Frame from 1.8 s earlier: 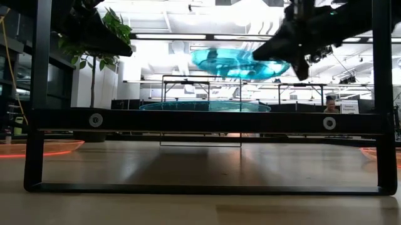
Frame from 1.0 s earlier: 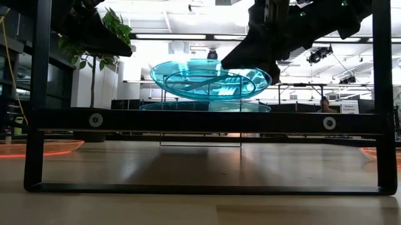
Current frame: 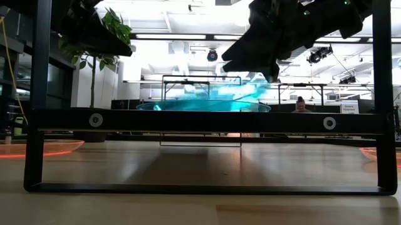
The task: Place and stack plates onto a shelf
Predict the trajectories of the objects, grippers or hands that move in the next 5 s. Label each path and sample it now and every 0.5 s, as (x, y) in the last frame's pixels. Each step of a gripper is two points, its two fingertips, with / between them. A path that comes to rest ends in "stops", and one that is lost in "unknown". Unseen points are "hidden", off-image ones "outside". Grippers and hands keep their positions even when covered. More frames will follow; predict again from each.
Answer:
robot's left gripper: (133, 42)/(131, 39) (133, 42)/(131, 39) (133, 42)/(131, 39) (133, 41)/(132, 38) (134, 39)/(133, 36) (134, 39)/(133, 36) (134, 39)/(133, 36) (136, 36)/(134, 33) (135, 35)/(132, 31) (121, 67)/(119, 64) (95, 100)/(87, 98)
robot's right gripper: (225, 58)/(226, 67) (227, 58)/(228, 72) (243, 96)/(245, 101) (250, 104)/(250, 104) (251, 104)/(251, 104) (251, 98)/(251, 98) (251, 108)/(251, 108) (241, 106)/(241, 106) (243, 111)/(243, 111) (257, 95)/(257, 95) (258, 86)/(258, 86)

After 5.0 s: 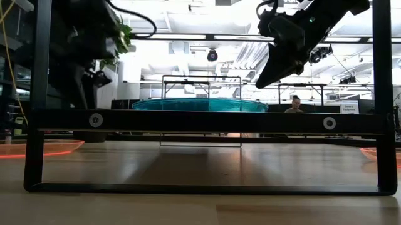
orange translucent plate: (30, 148) (29, 148) (30, 149) (51, 132) (110, 96) (184, 86) (202, 89) (205, 99) hidden hidden hidden
robot's left gripper: (95, 100)/(87, 98) (93, 128)/(83, 127) (81, 138)/(70, 137) (89, 117)/(89, 117) (143, 51)/(143, 51) (165, 73)/(165, 73) (179, 83)/(179, 83) (181, 81)/(182, 81) (179, 84)/(184, 77) (167, 55)/(169, 48) (142, 28)/(140, 19)
robot's right gripper: (258, 86)/(258, 86) (258, 86)/(258, 86) (258, 85)/(258, 85) (258, 85)/(258, 85) (258, 85)/(258, 85) (264, 72)/(264, 72) (265, 65)/(265, 65) (265, 65)/(265, 65) (265, 65)/(265, 65) (272, 72)/(272, 72) (317, 96)/(318, 96)

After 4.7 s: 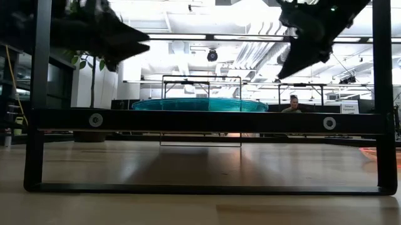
orange translucent plate: (393, 157) (393, 157) (393, 157) (393, 157) (385, 154) (383, 158) (383, 158) (383, 158) (381, 149) (374, 103) (330, 69)
robot's left gripper: (152, 39)/(152, 30) (141, 25)/(138, 15) (140, 25)/(137, 14) (140, 25)/(136, 13) (140, 24)/(136, 12) (140, 24)/(136, 12) (140, 28)/(136, 17) (140, 29)/(136, 17) (140, 28)/(136, 17) (140, 27)/(136, 15) (140, 25)/(136, 14)
robot's right gripper: (280, 77)/(280, 77) (342, 97)/(344, 99) outside outside outside outside outside outside outside outside (362, 63)/(362, 63)

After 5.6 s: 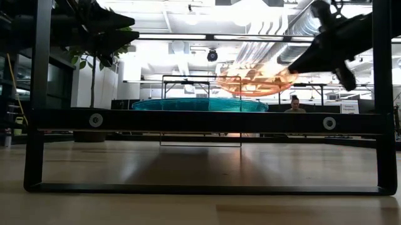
orange translucent plate: (258, 80) (224, 88) (211, 93) (199, 99) hidden hidden hidden hidden hidden hidden hidden
robot's left gripper: (140, 23)/(136, 11) (140, 23)/(136, 12) (140, 24)/(136, 12) (140, 25)/(136, 13) (140, 25)/(136, 13) (140, 25)/(136, 13) (144, 12)/(137, 1) (49, 35)/(20, 16) outside outside outside
robot's right gripper: (290, 69)/(290, 69) (258, 81)/(258, 81) (238, 90)/(238, 90) (232, 94)/(232, 94) (225, 82)/(234, 92) (242, 46)/(249, 57) (244, 52)/(252, 59) (245, 57)/(252, 63) (246, 60)/(254, 66) (247, 63)/(255, 69) (248, 64)/(256, 71)

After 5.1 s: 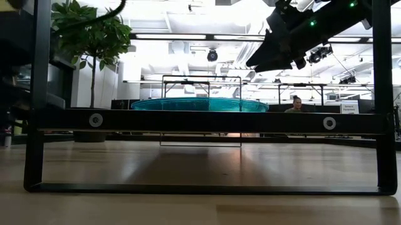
teal translucent plate: hidden (9, 41) (29, 14) (48, 17) (77, 25) (95, 31) (120, 32) (155, 22) (187, 69) (194, 62) (198, 89)
robot's left gripper: outside (23, 43)/(23, 43) outside outside (89, 4)/(89, 4) (98, 1)/(98, 1) outside (150, 10)/(150, 10) (174, 50)/(174, 50) (181, 49)/(181, 49) (186, 63)/(185, 59)
robot's right gripper: (248, 65)/(256, 70) (247, 65)/(255, 71) (248, 67)/(256, 73) (248, 67)/(256, 73) (248, 67)/(256, 73) (245, 62)/(254, 69) (244, 38)/(250, 50) (247, 44)/(254, 54) (247, 45)/(254, 53) (248, 47)/(255, 55) (248, 48)/(255, 56)

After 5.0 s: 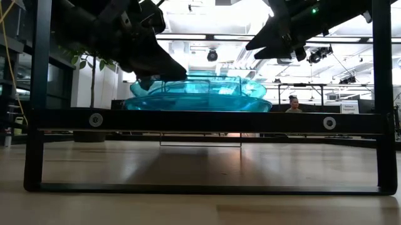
teal translucent plate: (198, 89) (198, 103) stops
robot's left gripper: (186, 63)/(185, 59) (186, 42)/(183, 31) outside (122, 8)/(122, 8) (113, 24)/(113, 24) (111, 25)/(111, 25) (112, 27)/(112, 27) (113, 27)/(113, 27) (113, 29)/(113, 29) (113, 29)/(113, 29) (105, 26)/(105, 26)
robot's right gripper: (248, 48)/(255, 56) (248, 49)/(256, 58) (248, 51)/(255, 60) (248, 50)/(255, 59) (248, 52)/(255, 60) (250, 50)/(256, 58) (277, 50)/(283, 58) (286, 40)/(289, 48) (292, 56)/(292, 57) (305, 65)/(305, 65) (309, 78)/(309, 78)

